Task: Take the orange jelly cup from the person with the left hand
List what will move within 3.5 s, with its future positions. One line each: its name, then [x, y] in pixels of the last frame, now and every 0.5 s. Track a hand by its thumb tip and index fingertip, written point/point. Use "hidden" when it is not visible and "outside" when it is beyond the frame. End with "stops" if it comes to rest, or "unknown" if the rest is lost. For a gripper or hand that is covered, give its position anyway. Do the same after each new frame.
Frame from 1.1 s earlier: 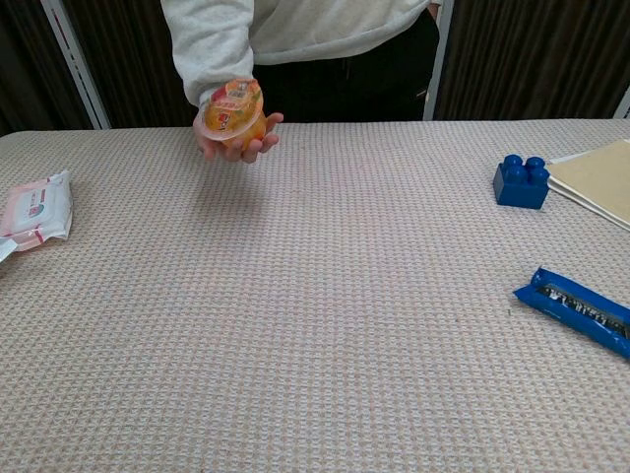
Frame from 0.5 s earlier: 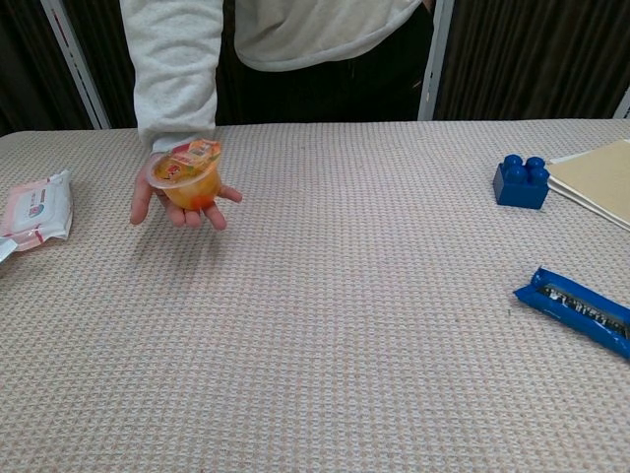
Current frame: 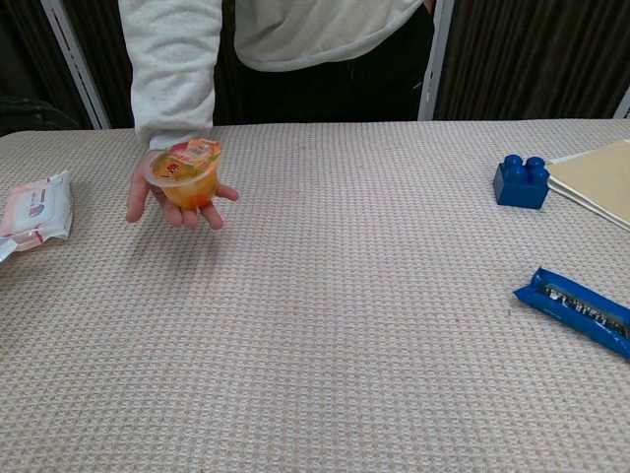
orange jelly cup: [186, 174] [185, 171] [182, 171] [178, 168] [188, 146] [117, 187] [67, 279] [82, 322]
five-fingered robot hand: [0, 241]/[79, 127] [135, 209]/[189, 122] [178, 192]/[215, 119] [179, 193]/[206, 134] [191, 174]/[213, 109] [110, 224]/[152, 156] [53, 318]/[108, 254] [51, 337]/[116, 247]
person's hand: [131, 220]/[175, 225] [130, 217]/[174, 222] [126, 216]/[170, 220] [122, 217]/[166, 218] [128, 214]/[175, 211] [129, 207]/[177, 206] [128, 200]/[176, 202] [126, 190]/[174, 192]

